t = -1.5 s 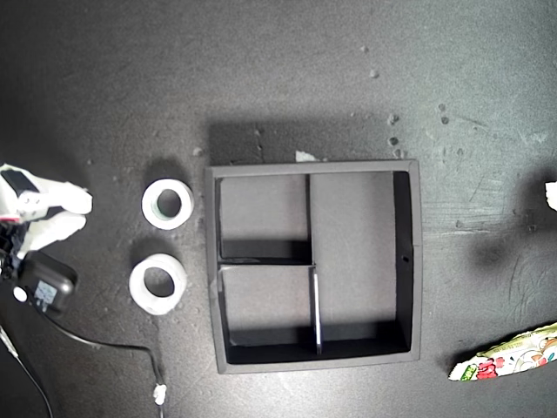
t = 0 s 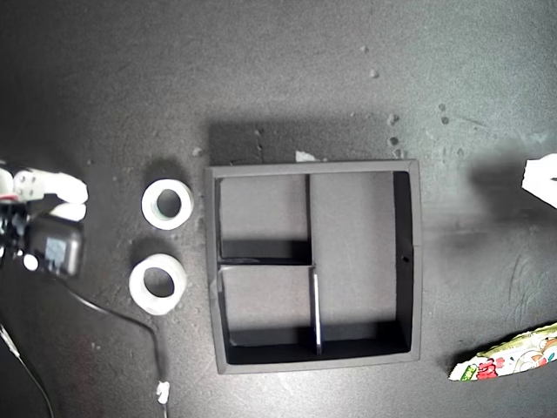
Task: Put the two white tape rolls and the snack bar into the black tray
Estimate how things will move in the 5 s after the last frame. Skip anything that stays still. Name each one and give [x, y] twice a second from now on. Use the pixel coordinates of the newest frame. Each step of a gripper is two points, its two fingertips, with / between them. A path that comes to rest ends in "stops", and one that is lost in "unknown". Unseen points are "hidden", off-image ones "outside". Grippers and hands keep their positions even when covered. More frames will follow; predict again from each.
small white tape roll: [167, 204] [167, 204] [167, 204] [167, 204] [151, 208] [151, 201] [236, 301] [274, 317] [272, 346] [261, 330] [261, 330]
colorful wrapped snack bar: [522, 352] [522, 352] [522, 352] [522, 352] [522, 352] [522, 352] [522, 352] [522, 352] [522, 352] [522, 352] [524, 334]
robot's left gripper: [68, 205]/[68, 204] [113, 221]/[116, 210] [122, 255]/[144, 234] [130, 237]/[153, 217] [135, 220]/[140, 215] [138, 213]/[140, 211] [221, 307]/[224, 306] [247, 329]/[249, 328] [248, 355]/[250, 353] [246, 350]/[268, 334] [157, 380]/[175, 366]
robot's right gripper: [515, 183]/[515, 183] [511, 233]/[511, 233] [510, 232]/[510, 232] [510, 238]/[510, 238] [509, 224]/[509, 224] [514, 206]/[514, 206] [552, 297]/[552, 297] [522, 392]/[518, 385] [522, 399]/[501, 357] [532, 399]/[513, 360] [536, 366]/[535, 363]

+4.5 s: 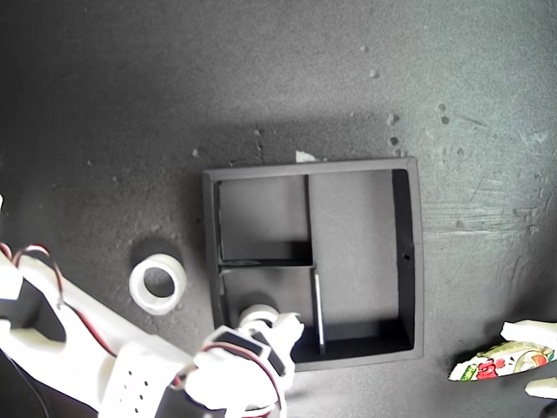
small white tape roll: [261, 330] [261, 330] [261, 330] [261, 330] [261, 330] [264, 330] [272, 331] [280, 332] [280, 332] [277, 331] [274, 331]
large white tape roll: [158, 284] [158, 284] [158, 284] [158, 284] [158, 284] [173, 276] [210, 258] [247, 239] [260, 235] [267, 235] [274, 235]
colorful wrapped snack bar: [522, 352] [524, 334] [526, 316] [513, 300] [479, 290] [445, 277] [413, 262] [381, 248] [373, 245] [371, 245] [368, 246]
black divided tray: [314, 266] [314, 266] [314, 266] [314, 266] [314, 266] [317, 265] [324, 265] [330, 264] [330, 264] [327, 264] [325, 264]
robot's left gripper: [246, 350]/[268, 334] [157, 380]/[175, 366] [101, 360]/[115, 346] [120, 329]/[135, 314] [123, 310]/[138, 294] [134, 286]/[137, 282] [174, 268]/[176, 266] [216, 252]/[218, 250] [244, 257]/[246, 255] [206, 214]/[215, 203] [57, 241]/[58, 239]
robot's right gripper: [532, 399]/[513, 360] [536, 366]/[535, 363] [507, 340]/[507, 337] [516, 312]/[517, 309] [469, 346]/[467, 344] [414, 284]/[412, 283] [365, 260]/[363, 259] [400, 267]/[346, 237] [440, 336]/[438, 334] [546, 264]/[546, 264] outside

